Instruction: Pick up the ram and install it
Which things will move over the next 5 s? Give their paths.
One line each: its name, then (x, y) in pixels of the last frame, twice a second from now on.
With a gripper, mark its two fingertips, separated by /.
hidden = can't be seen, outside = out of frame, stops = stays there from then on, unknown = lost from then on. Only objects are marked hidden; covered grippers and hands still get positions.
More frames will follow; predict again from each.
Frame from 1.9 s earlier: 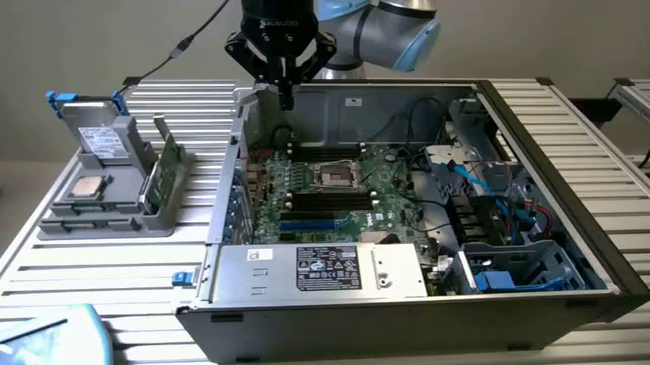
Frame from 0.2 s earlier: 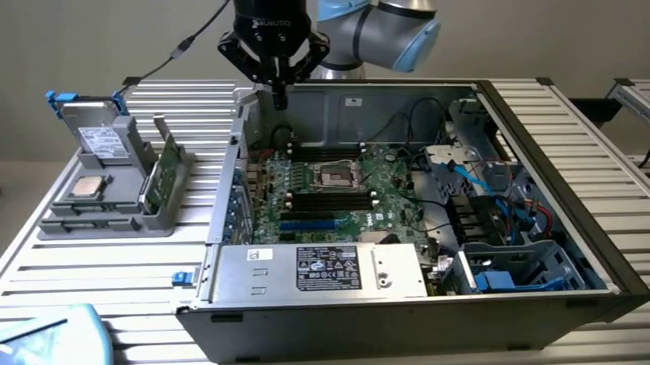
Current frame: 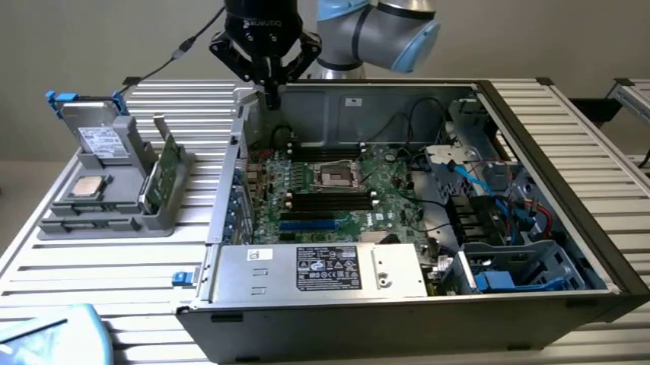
gripper: (275, 105)/(273, 105) (257, 105)/(255, 105) (239, 105)/(237, 105) (221, 106)/(219, 106) (203, 108)/(201, 107) (183, 110)/(181, 110) (166, 113)/(164, 113) (151, 117)/(149, 117) (135, 122)/(133, 122) (122, 126)/(120, 126) (111, 129)/(109, 129)

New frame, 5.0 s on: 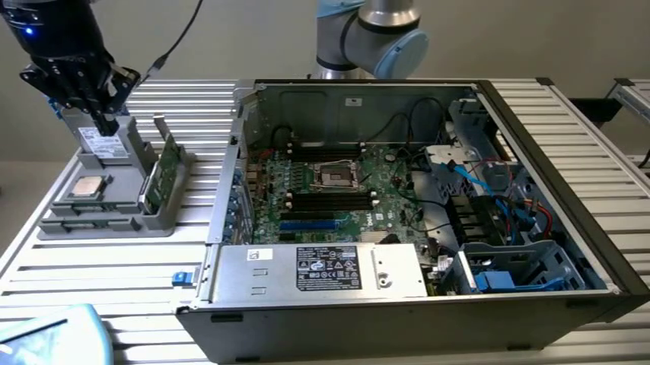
gripper: (111, 129)/(109, 129) (101, 133)/(100, 132) (95, 136)/(93, 136) (90, 139)/(88, 139) (85, 143)/(83, 143) (81, 146)/(79, 146) (76, 149)/(74, 149) (71, 152)/(69, 152) (66, 154)/(64, 154) stops

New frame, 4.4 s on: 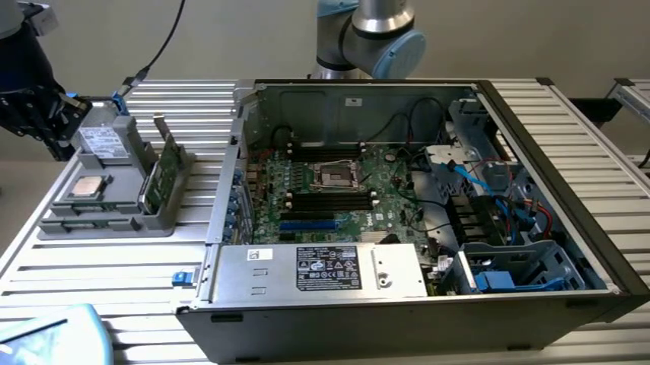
gripper: (66, 154)/(64, 154) (66, 154)/(64, 154) (66, 154)/(64, 154) (66, 155)/(64, 155) (66, 157)/(64, 157) (66, 159)/(64, 159) (67, 162)/(65, 162) (68, 164)/(66, 164) stops

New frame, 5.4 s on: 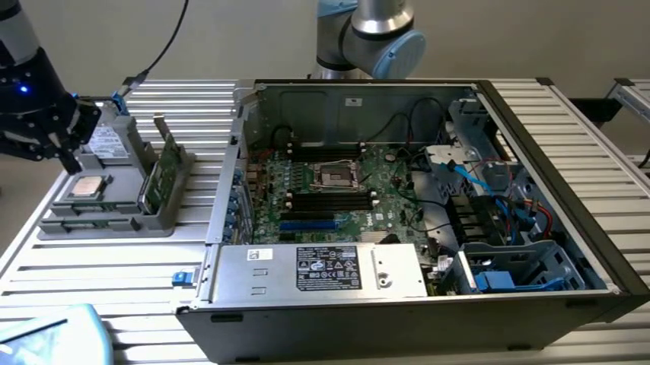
gripper: (73, 167)/(71, 168) (74, 168)/(72, 169) (74, 170)/(72, 171) (75, 173)/(73, 174) (75, 174)/(73, 176) (75, 176)/(74, 177) (75, 177)/(74, 178) stops

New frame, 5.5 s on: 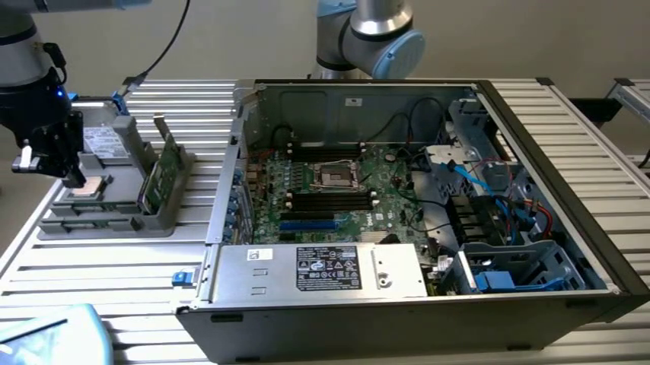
gripper: (75, 183)/(75, 183) (75, 182)/(74, 184) (77, 179)/(72, 187) (77, 179)/(72, 187) (79, 178)/(72, 190) (80, 182)/(74, 194) (81, 186)/(74, 198) (82, 190)/(75, 202) (83, 194)/(77, 206) (85, 198)/(79, 210) (86, 204)/(80, 216)

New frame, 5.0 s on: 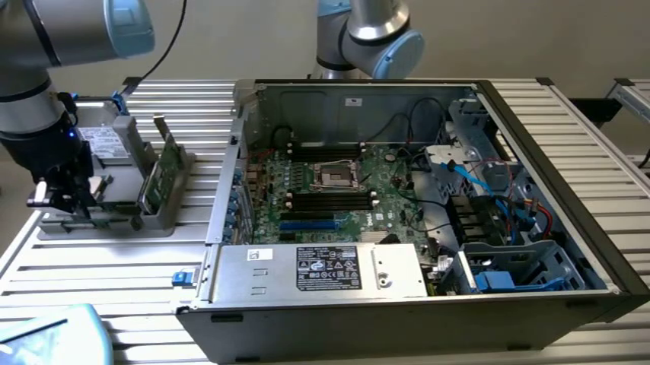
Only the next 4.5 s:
gripper: (86, 204)/(80, 216) (87, 210)/(82, 221) (89, 212)/(84, 224) (92, 215)/(87, 226) (93, 216)/(88, 228) (94, 217)/(89, 229) (94, 217)/(89, 229) (93, 220)/(90, 226) stops

